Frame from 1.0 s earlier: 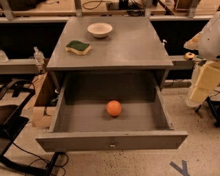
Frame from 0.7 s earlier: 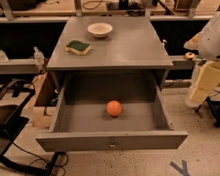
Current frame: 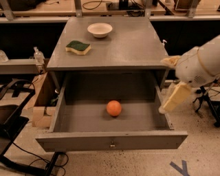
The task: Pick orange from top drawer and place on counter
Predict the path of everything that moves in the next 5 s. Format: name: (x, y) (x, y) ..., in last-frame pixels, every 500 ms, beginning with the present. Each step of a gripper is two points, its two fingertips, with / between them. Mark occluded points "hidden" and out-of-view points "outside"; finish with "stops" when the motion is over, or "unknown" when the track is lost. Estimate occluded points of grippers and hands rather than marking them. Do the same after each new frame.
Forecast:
orange: (114, 108) (114, 108) (114, 108) (114, 108) (114, 108) (114, 108) (114, 108) (107, 107) (99, 106) (105, 84) (110, 61)
robot gripper: (161, 62)/(161, 111) (148, 64)/(144, 109) (142, 66)/(135, 108) (134, 75)/(128, 114) (127, 84)/(121, 120) (123, 91)/(117, 122) (118, 100)/(114, 119) (110, 98)/(108, 117) (102, 97)/(101, 115) (108, 75)/(106, 92) (114, 53)/(110, 69)

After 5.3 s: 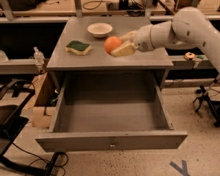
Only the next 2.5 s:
orange: (113, 46) (114, 47) (114, 48) (114, 49) (115, 49) (116, 49)
robot gripper: (119, 39)/(112, 54) (119, 41)/(112, 55) (119, 43)/(112, 56) (120, 45)/(112, 57) (121, 46)/(112, 57) (122, 47)/(113, 58)

